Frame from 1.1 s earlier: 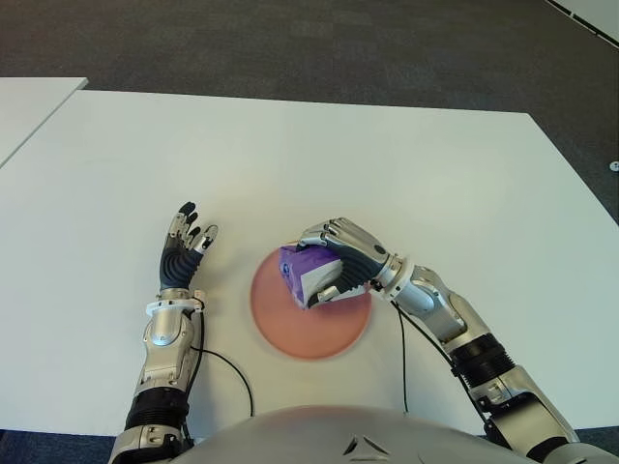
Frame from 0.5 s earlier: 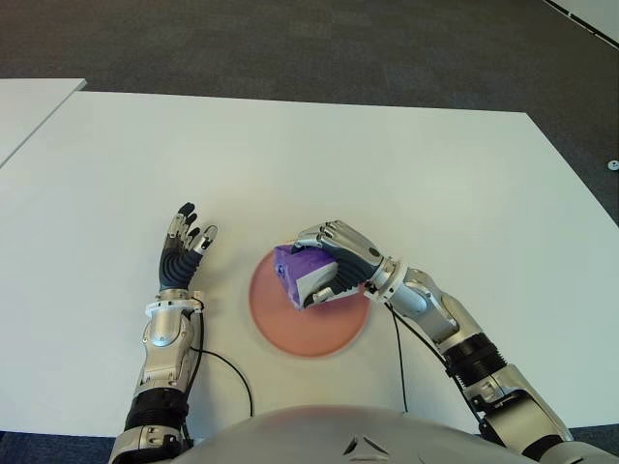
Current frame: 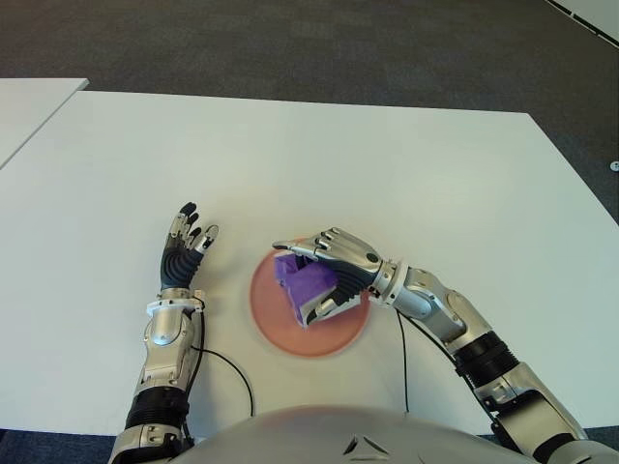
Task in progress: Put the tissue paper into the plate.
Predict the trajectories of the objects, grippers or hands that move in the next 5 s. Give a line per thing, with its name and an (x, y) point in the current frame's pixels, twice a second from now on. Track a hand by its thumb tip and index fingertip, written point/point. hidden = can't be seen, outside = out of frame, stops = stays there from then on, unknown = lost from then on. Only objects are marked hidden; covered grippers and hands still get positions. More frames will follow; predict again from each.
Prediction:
right robot hand: (308, 321)/(274, 246) (310, 326)/(277, 253) (318, 302)/(286, 226) (356, 233)/(323, 147) (421, 185)/(408, 92) (484, 149)/(484, 64) (508, 142)/(506, 66) (521, 141)/(517, 66) stops

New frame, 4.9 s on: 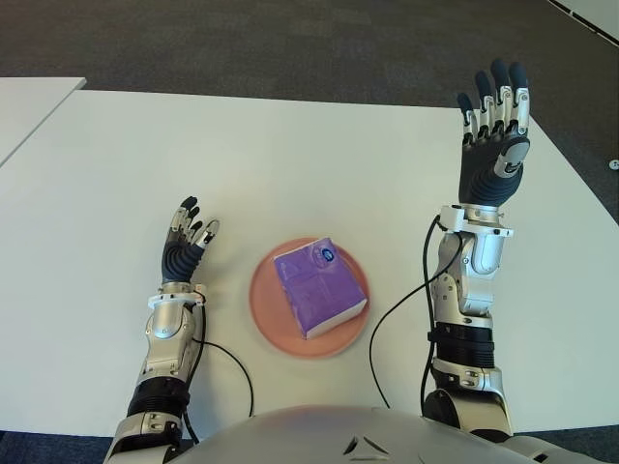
right robot hand: (522, 141)/(517, 65) (521, 141)/(516, 66) (520, 141)/(516, 66) (519, 141)/(514, 66) (517, 141)/(512, 67) (517, 141)/(512, 68) (505, 150)/(505, 84) (475, 170)/(485, 125) (445, 191)/(465, 166) (421, 210)/(447, 194) (405, 226)/(431, 204)

